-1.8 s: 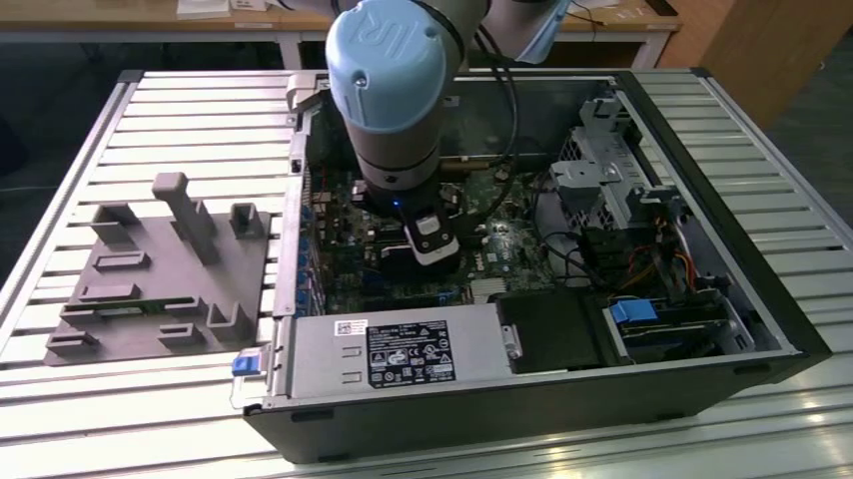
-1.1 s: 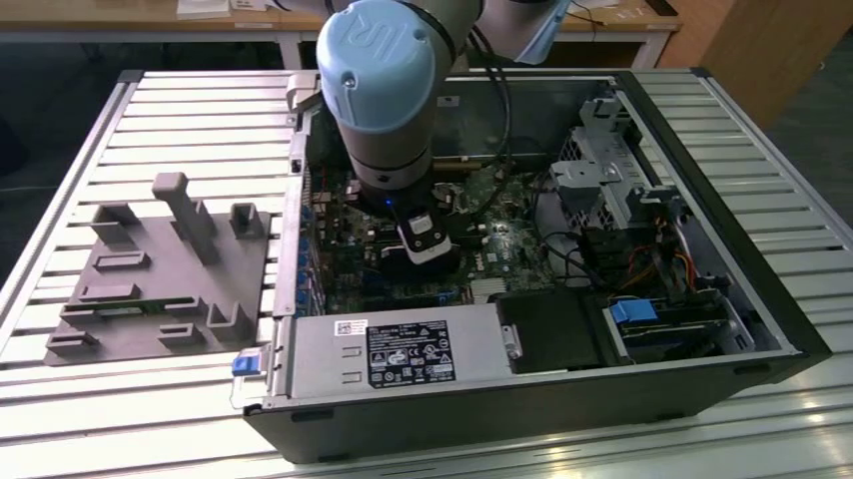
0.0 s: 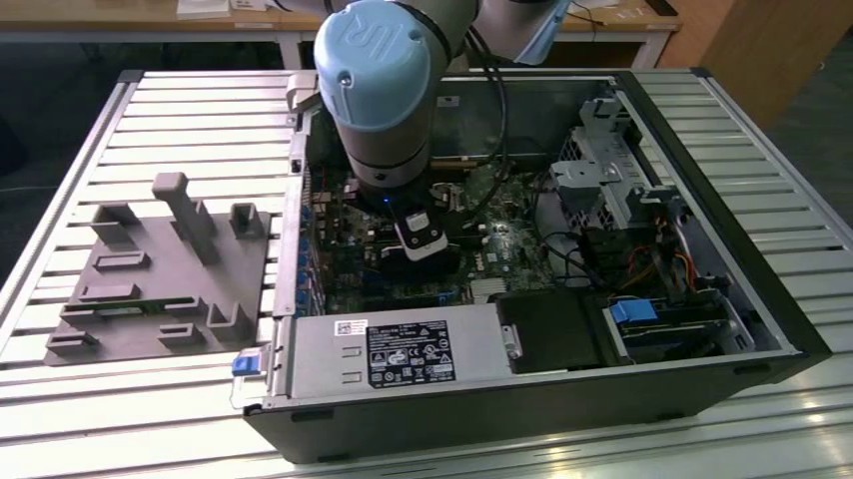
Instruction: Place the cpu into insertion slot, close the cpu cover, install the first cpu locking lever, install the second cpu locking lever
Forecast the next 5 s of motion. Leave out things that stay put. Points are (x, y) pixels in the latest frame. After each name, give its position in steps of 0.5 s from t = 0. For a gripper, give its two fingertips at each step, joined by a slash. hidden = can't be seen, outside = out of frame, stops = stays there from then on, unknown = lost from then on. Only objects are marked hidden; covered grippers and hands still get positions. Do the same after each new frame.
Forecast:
gripper: (404, 226)/(403, 226) (403, 228)/(403, 228) (403, 228)/(403, 228) (403, 224)/(403, 224) (403, 219)/(403, 219) (408, 220)/(408, 220) (416, 221)/(416, 221) (424, 224)/(423, 224) (428, 224)/(428, 224) stops

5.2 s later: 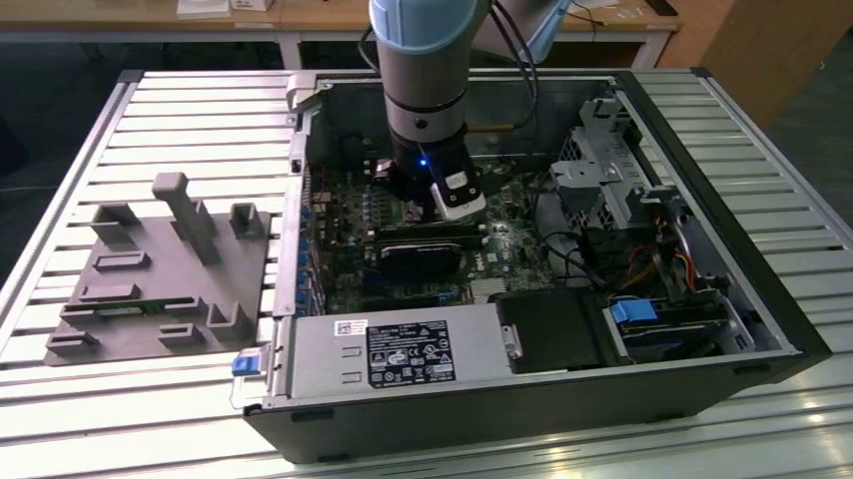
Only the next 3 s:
gripper: (431, 219)/(431, 219) (434, 218)/(434, 218) (436, 212)/(435, 212) (435, 206)/(435, 206) (435, 202)/(435, 202) (435, 198)/(435, 198) (436, 195)/(436, 195)

